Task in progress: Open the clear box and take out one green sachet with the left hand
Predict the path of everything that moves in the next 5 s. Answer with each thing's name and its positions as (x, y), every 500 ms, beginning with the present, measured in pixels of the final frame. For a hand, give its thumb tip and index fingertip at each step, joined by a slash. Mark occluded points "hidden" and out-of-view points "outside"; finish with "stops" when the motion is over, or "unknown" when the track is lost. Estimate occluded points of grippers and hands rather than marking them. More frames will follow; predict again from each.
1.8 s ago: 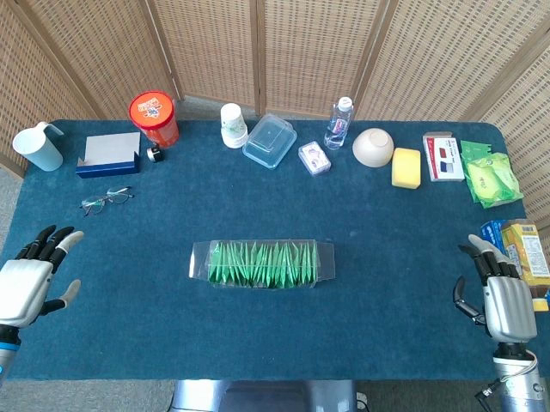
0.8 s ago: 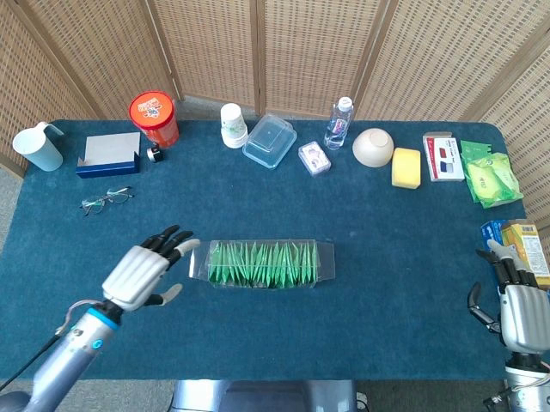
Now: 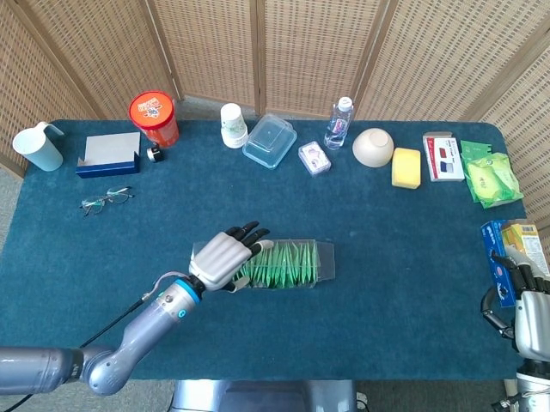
clear plastic box: (262, 264) (262, 264) (265, 259) (263, 261) (262, 260) (263, 254) (263, 249) stops
left robot hand: (248, 279)/(272, 245) (260, 266)/(277, 243) (260, 247)/(274, 228) (262, 244)/(275, 228) (262, 237)/(271, 226) (260, 226)/(262, 222) (259, 221)/(260, 205) (259, 215)/(260, 175) (249, 224)/(256, 186) (235, 244)/(255, 223) (261, 254)/(279, 238)
right robot hand: (493, 288)/(492, 255) (498, 293)/(497, 262) (495, 293)/(494, 263) (498, 292)/(496, 262) (499, 292)/(498, 261) (498, 291)/(497, 261) (497, 292)/(496, 261) (498, 293)/(497, 262) (497, 294)/(496, 264) (495, 294)/(495, 264) (501, 298)/(501, 267)

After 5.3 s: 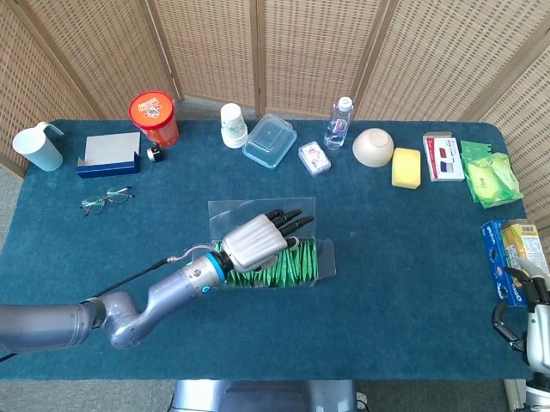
green sachet: (290, 263) (290, 263) (290, 263) (290, 263) (290, 263) (290, 263) (290, 263) (290, 263) (290, 262) (291, 258) (294, 252)
left robot hand: (277, 260)/(294, 247) (281, 260)/(297, 248) (285, 259)/(299, 250) (286, 259)/(295, 251) (287, 258)/(296, 251) (288, 258)/(297, 252) (288, 258)/(297, 252) (288, 257)/(295, 251) (285, 255)/(293, 249) (281, 250)/(289, 242) (277, 240)/(283, 232)

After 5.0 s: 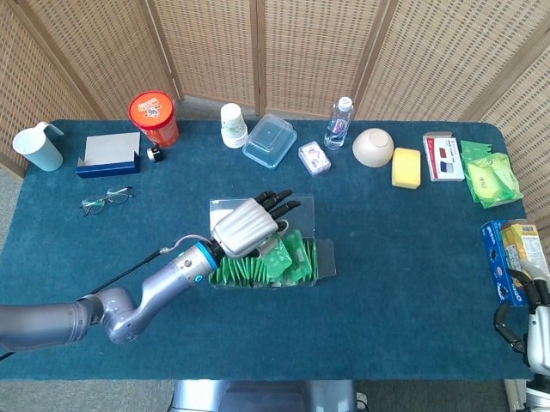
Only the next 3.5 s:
green sachet: (294, 252) (273, 238) (219, 221) (167, 216) (152, 211) (167, 215) stops
left robot hand: (277, 240)/(283, 232) (272, 232)/(278, 223) (220, 214)/(223, 205) (169, 206)/(170, 195) (157, 202)/(162, 178) (150, 215)/(156, 183) (103, 257)/(106, 223) (60, 296)/(58, 264)
right robot hand: (507, 300)/(508, 270) (506, 300)/(506, 270) (504, 297)/(504, 265) (495, 291)/(494, 258) (491, 290)/(490, 256) (488, 285)/(487, 252) (476, 276)/(473, 243) (464, 274)/(459, 241)

